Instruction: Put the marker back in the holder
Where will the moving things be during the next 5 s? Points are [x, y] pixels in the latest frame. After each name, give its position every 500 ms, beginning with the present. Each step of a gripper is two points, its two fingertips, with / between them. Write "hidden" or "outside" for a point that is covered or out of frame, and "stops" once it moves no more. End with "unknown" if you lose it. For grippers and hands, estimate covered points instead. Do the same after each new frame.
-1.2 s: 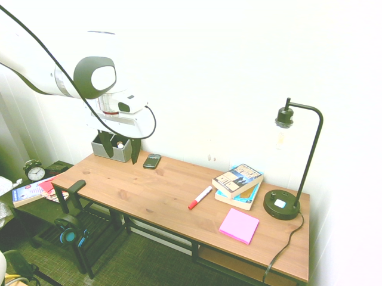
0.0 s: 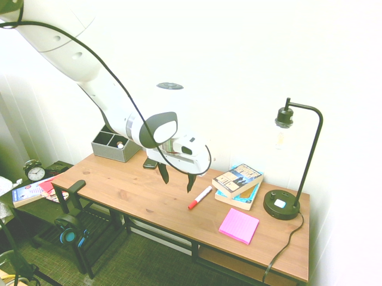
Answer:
white marker with red cap: [200, 198] [200, 198] [200, 198] [200, 198] [180, 183] [154, 163] [128, 144] [114, 136] [102, 129] [89, 123] [93, 133]
gripper: [188, 188]/[168, 180] [199, 206]/[179, 197] [207, 207]/[188, 198] [205, 207]/[193, 201] [201, 205]/[195, 202] [197, 206]/[195, 205] [130, 153]/[129, 152] [103, 118]/[102, 116] [94, 116]/[94, 115] [84, 121]/[84, 120] [89, 133]/[89, 132]

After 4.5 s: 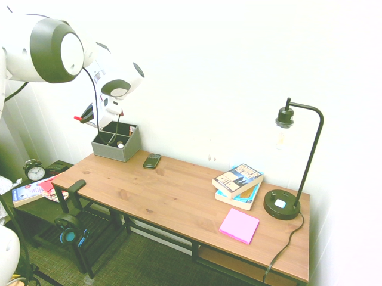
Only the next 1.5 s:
white marker with red cap: [88, 123] [93, 134] [95, 138] [97, 141]
gripper: [84, 122]/[84, 120] [90, 134]/[89, 132] [94, 137]/[94, 135] [93, 128]/[92, 124]

